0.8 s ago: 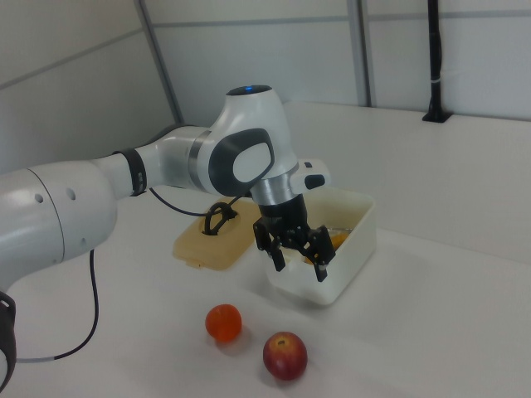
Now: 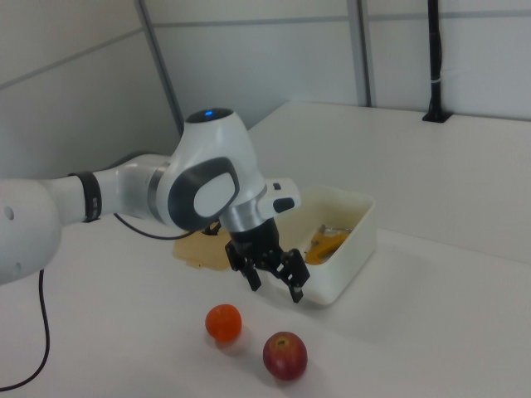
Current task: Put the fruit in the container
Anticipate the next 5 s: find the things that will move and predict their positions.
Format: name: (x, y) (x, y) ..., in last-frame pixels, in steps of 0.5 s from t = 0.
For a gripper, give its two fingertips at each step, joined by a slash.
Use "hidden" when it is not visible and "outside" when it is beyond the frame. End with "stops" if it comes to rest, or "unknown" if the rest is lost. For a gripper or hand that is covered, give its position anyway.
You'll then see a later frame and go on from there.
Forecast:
red apple: (285, 356) (285, 356) (286, 356) (287, 344) (289, 284) (299, 261) (308, 245) (310, 252) (311, 258) stops
gripper: (298, 298)/(260, 288) (291, 325)/(253, 317) (304, 344)/(265, 341) (306, 357)/(270, 354) (308, 287)/(274, 281) (314, 236)/(281, 224) (322, 234)/(289, 220) (284, 266)/(248, 255) (242, 299)/(205, 294) (239, 323)/(202, 323) (237, 329)/(206, 330)

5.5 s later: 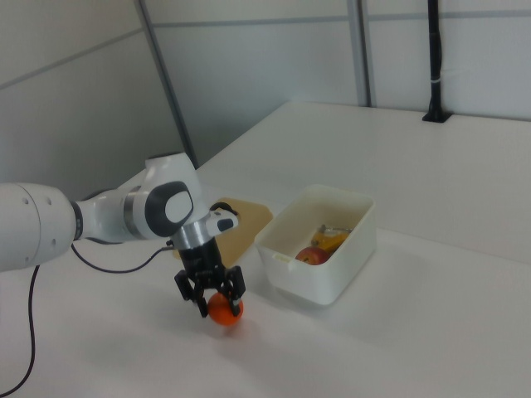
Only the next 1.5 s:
orange: (225, 308) (256, 257) (275, 244) (284, 258)
gripper: (236, 312)/(208, 313) (266, 255)/(238, 251) (294, 239)/(267, 232) (305, 240)/(271, 230)

